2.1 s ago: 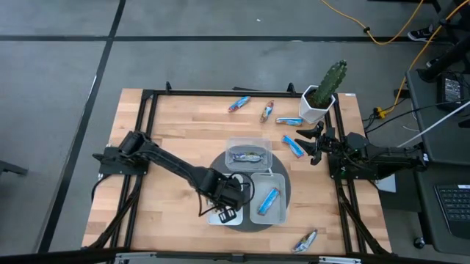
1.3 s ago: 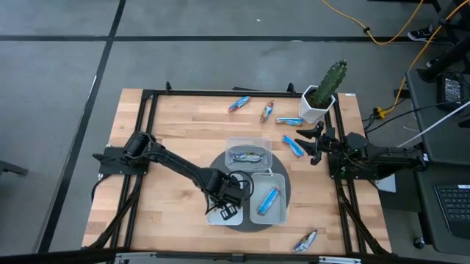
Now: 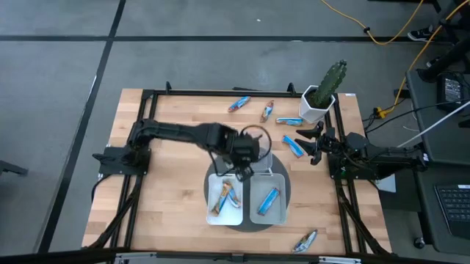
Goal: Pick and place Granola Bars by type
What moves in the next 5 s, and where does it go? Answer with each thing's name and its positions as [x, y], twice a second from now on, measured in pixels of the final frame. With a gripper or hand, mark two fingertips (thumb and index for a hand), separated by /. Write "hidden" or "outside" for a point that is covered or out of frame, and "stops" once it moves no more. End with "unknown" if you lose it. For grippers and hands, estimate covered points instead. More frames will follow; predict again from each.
blue and red granola bar: [239, 103] hidden [239, 103] [239, 103] [239, 103] [239, 103] [239, 103] [239, 103] [238, 103] [237, 98] [238, 90]
robot's left gripper: [239, 157]/[244, 165] [238, 119]/[242, 127] [231, 85]/[235, 93] [232, 85]/[236, 92] [235, 98]/[238, 105] [234, 101]/[237, 107] [231, 103]/[234, 109] [230, 105]/[232, 109] [230, 108]/[230, 108] [229, 107]/[229, 107] [232, 94]/[232, 94]

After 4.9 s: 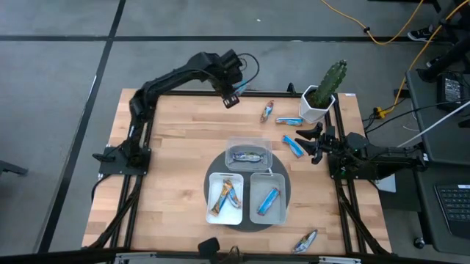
blue and red granola bar: [236, 90] [246, 86] [256, 107] [260, 110] [266, 112] [263, 110] [262, 113] [267, 121] [276, 139] [277, 157] [277, 176]
robot's left gripper: [232, 96]/[232, 96] [233, 97]/[233, 97] [241, 116]/[241, 116] [251, 122]/[251, 122] [253, 123]/[253, 123] [253, 124]/[253, 124] [255, 124]/[255, 124] [247, 124]/[248, 127] [243, 121]/[246, 126] [242, 116]/[245, 121] [231, 119]/[233, 124]
robot's right gripper: [295, 139]/[296, 132] [298, 136]/[298, 129] [306, 130]/[306, 122] [297, 119]/[300, 109] [273, 119]/[274, 103] [264, 117]/[265, 104] [265, 112]/[265, 110] [267, 117]/[267, 116] [289, 140]/[289, 139] [296, 162]/[296, 161] [282, 175]/[282, 174]

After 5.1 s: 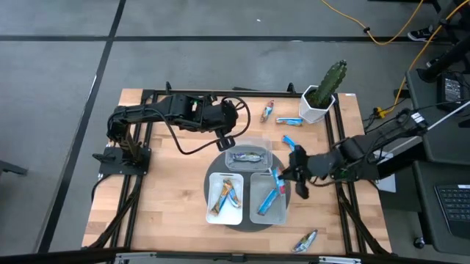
blue and red granola bar: [278, 180] [275, 188] [272, 195] [271, 201] stops
silver and dark blue granola bar: [305, 241] [305, 241] [305, 241] [305, 241] [305, 241] [305, 241] [305, 242] [305, 243] [306, 242] [307, 232] [304, 216]
robot's left gripper: [229, 119]/[231, 124] [228, 119]/[230, 124] [229, 120]/[230, 125] [229, 120]/[230, 125] [229, 120]/[230, 125] [229, 120]/[230, 125] [228, 117]/[229, 121] [227, 111]/[228, 115] stops
robot's right gripper: [279, 178]/[279, 177] [268, 193]/[269, 192] [270, 200]/[271, 197] [284, 206]/[288, 201] [307, 224]/[313, 221] [305, 239]/[309, 234] [311, 245]/[311, 236] [316, 245]/[312, 229] [314, 240]/[312, 230] [317, 231]/[317, 229] [314, 220]/[314, 218]

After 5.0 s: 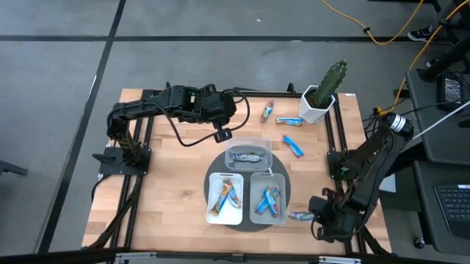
silver and dark blue granola bar: [304, 216] [303, 196] [300, 170] [294, 153] [273, 140] [251, 139] [249, 142] [247, 145] [246, 147] stops
robot's left gripper: [227, 112]/[229, 116] [227, 113]/[229, 117] [227, 112]/[229, 115] [226, 111]/[229, 114] [207, 90]/[211, 93] [176, 78]/[180, 81] [163, 90]/[167, 92] [164, 100]/[167, 102] [164, 100]/[167, 103] [164, 102]/[167, 105] [165, 103]/[168, 106]
robot's right gripper: [314, 220]/[314, 218] [310, 199]/[311, 197] [305, 171]/[305, 170] [297, 153]/[296, 152] [274, 143]/[274, 142] [256, 142]/[256, 140] [257, 145]/[257, 143] [258, 150]/[259, 148] [256, 152]/[257, 150] [260, 149]/[264, 141] [286, 150]/[291, 143]

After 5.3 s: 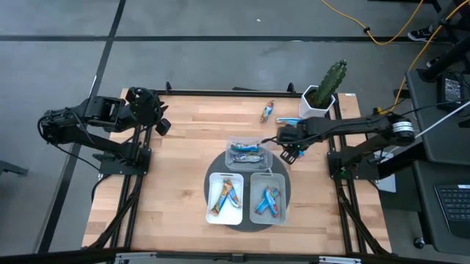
blue and red granola bar: [293, 146] [293, 146] [293, 146] [293, 145] [294, 143] [292, 139] [295, 134] [295, 133] [281, 149] [270, 170] [268, 188]
robot's right gripper: [291, 151]/[297, 144] [291, 147]/[300, 139] [291, 149]/[299, 141] [293, 150]/[295, 147] [292, 146]/[294, 145] [291, 143]/[291, 142] [295, 140]/[296, 139] [295, 137]/[295, 135] [283, 156]/[283, 154] [272, 178]/[271, 176] [275, 192]/[274, 190]

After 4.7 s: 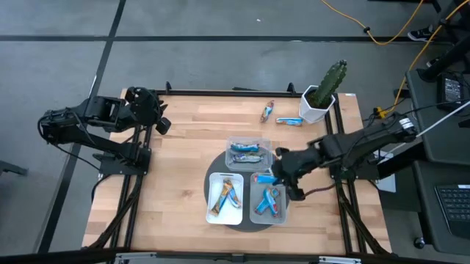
blue and red granola bar: [267, 179] [269, 194] [269, 198] stops
hand on the left: outside outside outside outside outside outside [303, 254]/[306, 243] [294, 247]/[296, 236] [289, 245]/[289, 233] [284, 242]/[284, 230] [285, 243]/[286, 232]
robot's right gripper: [274, 184]/[274, 184] [275, 196]/[274, 195] [273, 200]/[271, 196] [273, 172]/[273, 162] [269, 144]/[268, 133] [275, 116]/[275, 106] [274, 96]/[273, 86] [270, 104]/[268, 96] [273, 114]/[269, 106] [268, 114]/[264, 103] [270, 118]/[266, 109]

